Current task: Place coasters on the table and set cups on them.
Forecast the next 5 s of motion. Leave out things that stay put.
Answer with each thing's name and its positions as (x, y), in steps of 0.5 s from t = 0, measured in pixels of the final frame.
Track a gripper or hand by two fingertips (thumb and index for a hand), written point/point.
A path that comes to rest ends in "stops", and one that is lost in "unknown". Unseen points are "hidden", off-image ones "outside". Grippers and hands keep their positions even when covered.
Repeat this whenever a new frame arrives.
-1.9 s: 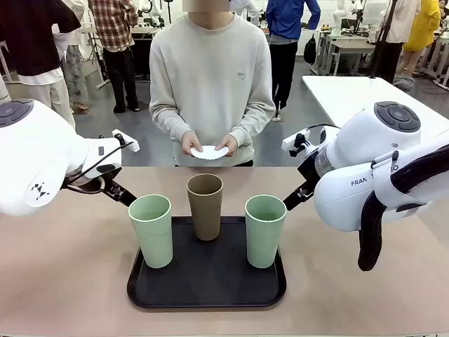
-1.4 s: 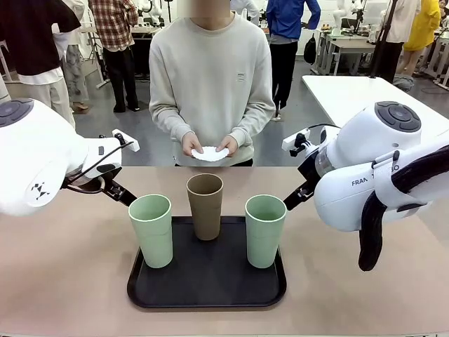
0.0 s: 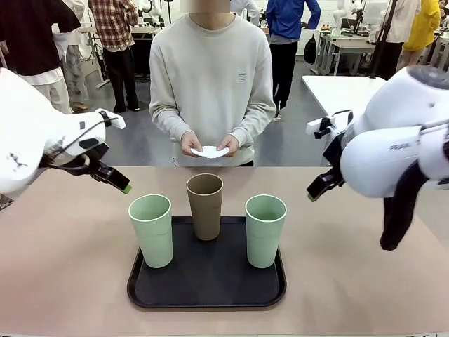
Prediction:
white scalloped coaster: (209, 152) (209, 151) (209, 150) (209, 151) (209, 151) (210, 150) (210, 150) (210, 150) (209, 151) (208, 153) (155, 162)
hand on the left: (202, 150)/(197, 156) (201, 150)/(197, 155) (202, 150)/(198, 155) (202, 150)/(198, 155) (202, 150)/(198, 155) (203, 149)/(198, 155) (203, 149)/(199, 154) (203, 149)/(198, 155) (201, 150)/(197, 155) (197, 152)/(195, 156) (144, 160)/(139, 164)
robot's left gripper: (129, 191)/(105, 179) (88, 198)/(61, 181) (79, 215)/(50, 199) (78, 214)/(50, 198) (73, 221)/(46, 209) (61, 178)/(50, 186) outside outside outside outside outside
robot's right gripper: (335, 184)/(309, 197) (360, 184)/(330, 200) (361, 197)/(328, 213) (363, 201)/(330, 216) (368, 221)/(332, 231) (369, 208)/(344, 194) (409, 228)/(393, 205) (448, 227)/(439, 200) outside outside outside

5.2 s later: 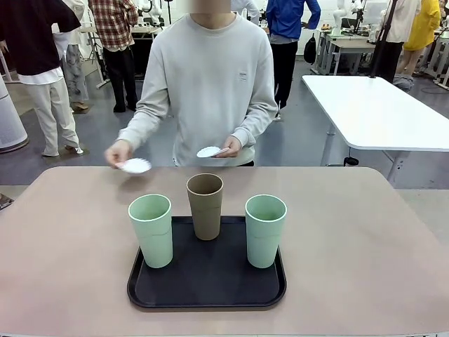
white scalloped coaster: (134, 166) (75, 195) (75, 199) stops
stack of white coasters: (212, 152) (214, 152) (205, 151) (195, 151) (195, 151) (196, 151) (202, 150) (207, 150) (210, 149) stops
hand on the left: (123, 163)/(116, 167) (70, 187)/(58, 183) (117, 176)/(105, 176) (185, 150)/(182, 158) (186, 152)/(182, 157) (189, 150)/(186, 156) (195, 150)/(191, 156) (200, 149)/(195, 155) (203, 149)/(198, 155) stops
hand on the right: (222, 150)/(214, 157) (222, 150)/(216, 157) (214, 150)/(211, 156) (203, 151)/(204, 156) (202, 151)/(204, 156) (204, 150)/(206, 156) (209, 149)/(212, 155) (213, 148)/(218, 155) (216, 148)/(222, 154) stops
robot's left gripper: outside outside outside outside outside (7, 180)/(10, 195) (44, 206)/(56, 188) (66, 210)/(80, 183) (66, 209)/(80, 182) (72, 206)/(95, 177) (85, 207)/(102, 183)

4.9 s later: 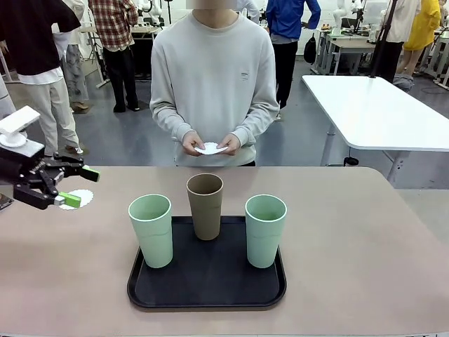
robot's left gripper: (80, 204)/(99, 178) (95, 226)/(113, 201) (101, 234)/(120, 208) (103, 232)/(121, 207) (120, 229)/(133, 205) (123, 241)/(138, 217) (127, 242)/(143, 217) (130, 242)/(148, 218) (135, 249)/(155, 224) (143, 256)/(163, 230) (146, 259)/(167, 233)

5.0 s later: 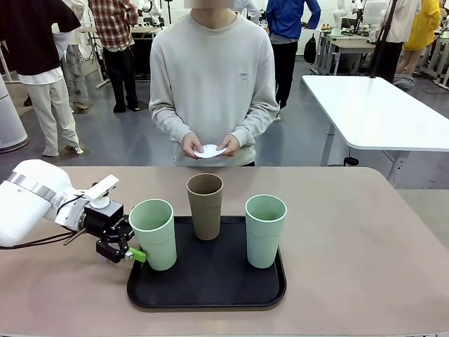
light green cup: (154, 234) (156, 235) (161, 235) (163, 233) (147, 193) (130, 153) (114, 145) (70, 127) (22, 108) (26, 112) (27, 115)
robot's left gripper: (146, 259)/(167, 233) (151, 261)/(172, 235) (164, 260)/(180, 240) (175, 252)/(181, 243) (159, 247)/(172, 223) (142, 180)/(152, 159) (140, 179)/(150, 159) (73, 143)/(73, 131) (39, 120)/(33, 110) (45, 125)/(39, 115) (44, 125)/(38, 114)

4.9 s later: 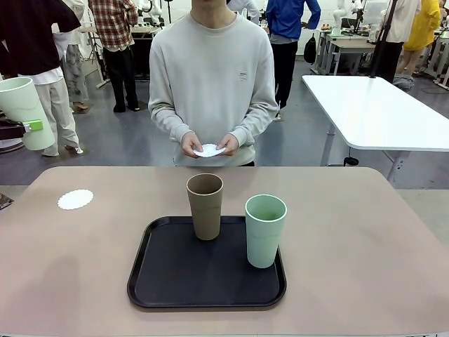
light green cup: (25, 112) (36, 124) (45, 138) (55, 152) (62, 163) (64, 168) (65, 171) (64, 171) (65, 172) stops
robot's left gripper: (44, 125)/(38, 114) (54, 134)/(49, 124) (69, 154)/(66, 142) (72, 166)/(70, 153) (77, 178)/(75, 166) (80, 181)/(77, 170) (80, 182)/(77, 171) (79, 182)/(77, 172) (80, 183)/(78, 172) (80, 185)/(79, 173) (79, 189)/(77, 175)

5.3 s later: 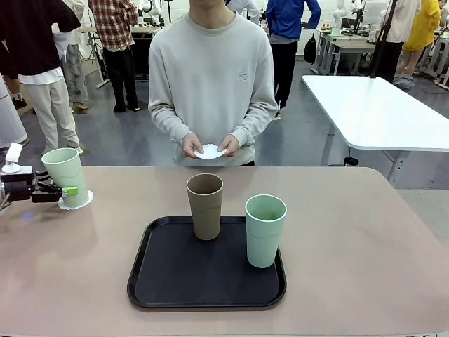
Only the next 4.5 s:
robot's left gripper: (78, 191)/(77, 177) (77, 191)/(77, 177) (70, 192)/(71, 178) (66, 193)/(68, 179) (62, 200)/(65, 185) (49, 199)/(52, 184) (26, 177)/(25, 165) outside outside (4, 189)/(8, 159)

